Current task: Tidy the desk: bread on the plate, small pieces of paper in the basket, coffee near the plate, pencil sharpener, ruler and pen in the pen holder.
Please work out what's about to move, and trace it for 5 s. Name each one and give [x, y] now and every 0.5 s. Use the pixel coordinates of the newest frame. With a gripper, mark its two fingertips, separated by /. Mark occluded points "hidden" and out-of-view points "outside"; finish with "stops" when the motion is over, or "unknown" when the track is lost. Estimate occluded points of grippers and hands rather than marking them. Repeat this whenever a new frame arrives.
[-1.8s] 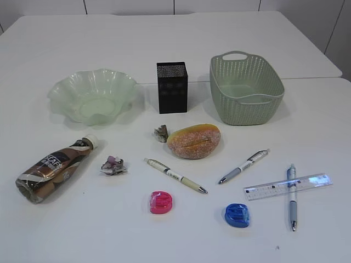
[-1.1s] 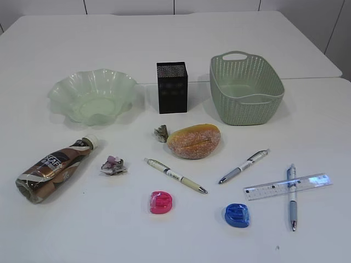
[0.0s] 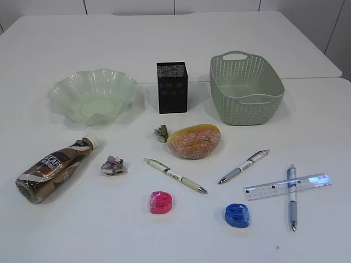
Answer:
robot's left gripper: outside outside outside outside outside outside outside outside/[5, 56] [47, 38]/[54, 45] [101, 31]/[107, 37] [152, 60]/[157, 67]

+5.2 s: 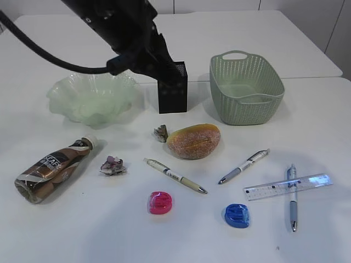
sugared bread roll: [194, 141] [194, 141] [194, 141] [194, 141] [194, 141] [193, 140] [193, 137] [192, 135] [191, 137] [193, 135] [190, 115]
robot's left gripper: [172, 72]/[176, 80] [193, 87]/[198, 95] [192, 102]/[205, 122] [191, 118]/[204, 141] [197, 118]/[210, 139] [197, 127]/[208, 148] [194, 123]/[204, 145] [195, 122]/[204, 144] [195, 126]/[203, 147] [196, 130]/[202, 144] [201, 104]/[208, 117]

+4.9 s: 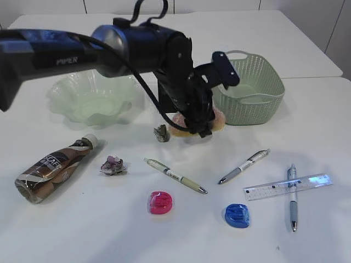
sugared bread roll: [197, 122] [167, 93] [137, 65] [99, 54] [97, 73] [94, 88] [93, 92] [91, 96] [94, 99] [96, 100] [97, 99]
robot's left gripper: [200, 116]/[206, 129] [188, 70]/[197, 82] [138, 55]/[148, 64] [93, 43]/[106, 48] [97, 65]/[110, 69] [89, 78]/[102, 80] [87, 86]/[99, 89] [89, 88]/[101, 90] [86, 88]/[106, 91] [86, 87]/[108, 90] [77, 59]/[100, 62]

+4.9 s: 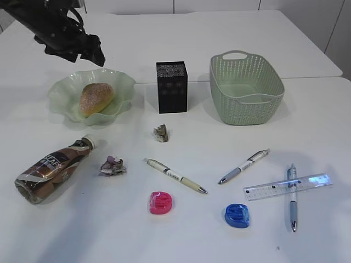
robot's left gripper: [79, 59]/[103, 62] [75, 72]/[97, 73] [80, 61]/[102, 61] [55, 59]/[80, 61] [27, 88]/[53, 91] [3, 94]/[30, 99] [12, 133]/[38, 141] [37, 126]/[62, 134] [42, 124]/[67, 133] [87, 141]/[108, 152] [78, 148]/[99, 160]

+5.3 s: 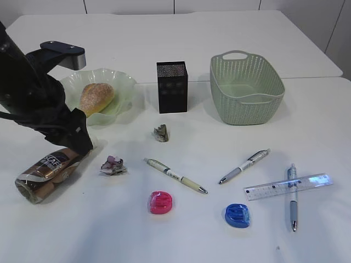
robot's left gripper: [64, 137]/[86, 148] [30, 125]/[55, 132] outside/[10, 105] outside outside outside outside outside outside outside outside
robot's right gripper: outside [338, 149]/outside [272, 131]/[290, 122] [218, 122]/[234, 113] [177, 127]/[191, 118] [138, 146]/[153, 132] [108, 158]/[123, 142] [110, 159]/[124, 144] [111, 163]/[125, 149] [110, 159]/[125, 144] [111, 162]/[125, 147]

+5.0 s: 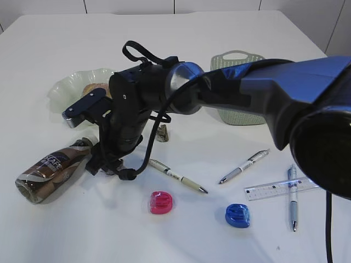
pinkish crumpled paper: [114, 167] [117, 170] [120, 171] [125, 162] [138, 130] [152, 99] [183, 74] [234, 56] [239, 63] [238, 74] [233, 87]
robot's right gripper: [111, 162]/[125, 147] [112, 168]/[126, 154] [117, 163]/[122, 158] [121, 162]/[121, 161] [112, 124]/[113, 123] [123, 80]/[124, 80] [185, 64]/[185, 64] [237, 50]/[237, 50] [244, 39]/[244, 39] [241, 68]/[242, 68] [237, 72]/[251, 69]

